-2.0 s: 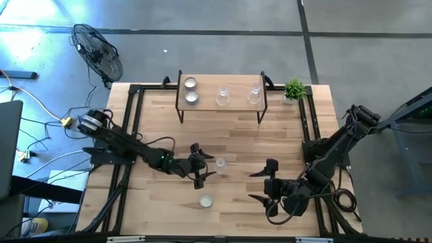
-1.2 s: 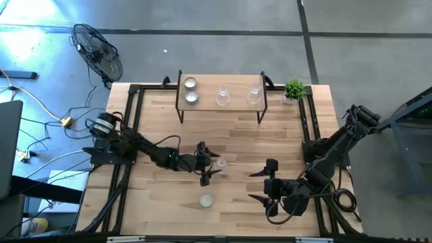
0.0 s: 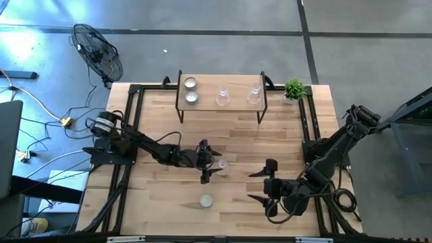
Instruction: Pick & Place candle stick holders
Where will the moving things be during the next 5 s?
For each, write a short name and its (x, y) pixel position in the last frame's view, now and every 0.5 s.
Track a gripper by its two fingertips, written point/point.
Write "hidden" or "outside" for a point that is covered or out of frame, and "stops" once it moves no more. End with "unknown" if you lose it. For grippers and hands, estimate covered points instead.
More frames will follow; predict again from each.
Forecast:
clear glass candlestick holder: (222, 167) (222, 167) (222, 167) (222, 167) (222, 167) (221, 164) (222, 164) (223, 166) (225, 169) (227, 173) (228, 174)
robot's left gripper: (222, 156)/(223, 170) (223, 159)/(222, 172) (223, 159)/(223, 173) (227, 161)/(227, 174) (227, 159)/(227, 171) (226, 161)/(227, 167) (227, 160)/(227, 167) (228, 166)/(227, 173) (229, 168)/(228, 175) (234, 171)/(232, 179) (235, 171)/(233, 179)
robot's right gripper: (248, 194)/(248, 177) (247, 194)/(248, 176) (247, 194)/(248, 176) (247, 196)/(248, 178) (247, 196)/(248, 178) (247, 196)/(248, 178) (248, 194)/(249, 177) (248, 194)/(249, 176) (248, 192)/(249, 174) (244, 185)/(247, 168) (230, 190)/(231, 173)

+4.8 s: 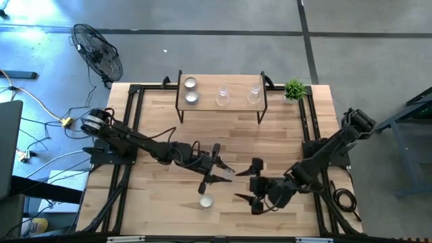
clear glass candlestick holder: (228, 174) (228, 174) (228, 174) (228, 174) (228, 174) (228, 173) (230, 172) (234, 154) (239, 131) (241, 114) (240, 109)
robot's left gripper: (235, 172)/(233, 179) (235, 171)/(233, 179) (236, 172)/(233, 180) (236, 172)/(233, 180) (236, 172)/(233, 180) (236, 173)/(233, 181) (236, 167)/(229, 186) (237, 167)/(229, 186) (234, 165)/(226, 183) (223, 153)/(219, 171) (219, 148)/(219, 166)
robot's right gripper: (235, 193)/(235, 175) (227, 184)/(229, 167) (224, 185)/(225, 168) (222, 187)/(222, 169) (221, 186)/(220, 170) (222, 185)/(221, 170) (224, 182)/(224, 167) (241, 158)/(246, 145) (235, 135)/(242, 123) (234, 115)/(241, 104) (234, 106)/(242, 97)

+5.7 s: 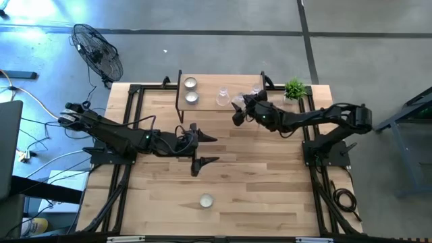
robot's right gripper: (232, 101)/(241, 94) (233, 99)/(241, 92) (232, 99)/(241, 93) (231, 101)/(240, 94) (231, 101)/(240, 94) (228, 104)/(236, 98) stops

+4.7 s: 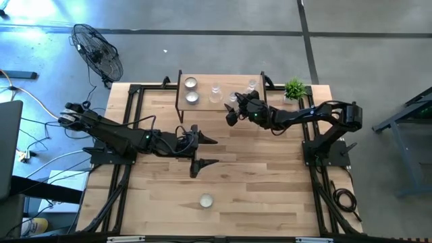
robot's left gripper: (218, 143)/(219, 160) (218, 143)/(219, 160) (218, 143)/(219, 160) (218, 143)/(219, 161) (218, 143)/(219, 161) (218, 143)/(219, 161) (218, 143)/(219, 161) (217, 141)/(219, 159) (212, 151)/(213, 168) (200, 172)/(197, 189) (199, 177)/(197, 195)
robot's right gripper: (225, 104)/(234, 96) (225, 103)/(234, 96) (224, 103)/(233, 95) (223, 105)/(234, 94) (223, 104)/(235, 93) (223, 105)/(235, 93) (227, 101)/(240, 88) (229, 111)/(241, 93) (240, 154)/(243, 132) (246, 170)/(247, 149) (248, 174)/(248, 152)

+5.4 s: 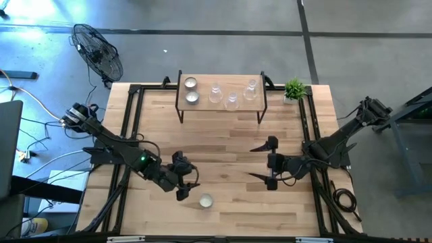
robot's left gripper: (197, 169)/(200, 185) (197, 172)/(199, 189) (197, 177)/(199, 196) (204, 188)/(205, 206) (202, 189)/(205, 206) (201, 190)/(206, 204) (207, 195)/(213, 215) (199, 198)/(207, 216) (201, 185)/(213, 199) (202, 187)/(213, 201) (202, 194)/(213, 209)
robot's right gripper: (248, 173)/(249, 152) (248, 173)/(249, 152) (248, 173)/(249, 152) (245, 177)/(246, 156) (244, 184)/(244, 163) (248, 191)/(247, 169) (251, 199)/(249, 177) (256, 205)/(253, 182) (262, 212)/(257, 188) (266, 216)/(261, 192) (268, 217)/(262, 193)

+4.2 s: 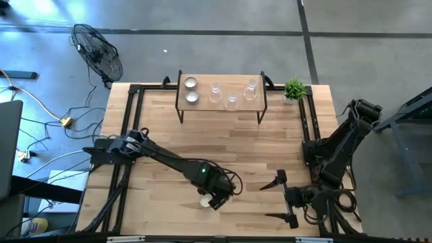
robot's left gripper: (202, 184)/(214, 199) (201, 189)/(212, 203) (203, 192)/(213, 206) (202, 190)/(212, 205) (199, 193)/(209, 208) (202, 192)/(212, 207) (201, 192)/(209, 206) (200, 195)/(207, 206) (198, 188)/(205, 200) (208, 165)/(215, 178) (209, 123)/(218, 134)
robot's right gripper: (264, 214)/(259, 190) (268, 217)/(262, 193) (268, 217)/(262, 193) (268, 217)/(262, 193) (268, 217)/(262, 193) (268, 216)/(262, 193) (268, 217)/(263, 193) (268, 217)/(263, 193) (270, 219)/(264, 195) (277, 225)/(270, 200) (277, 224)/(271, 199)

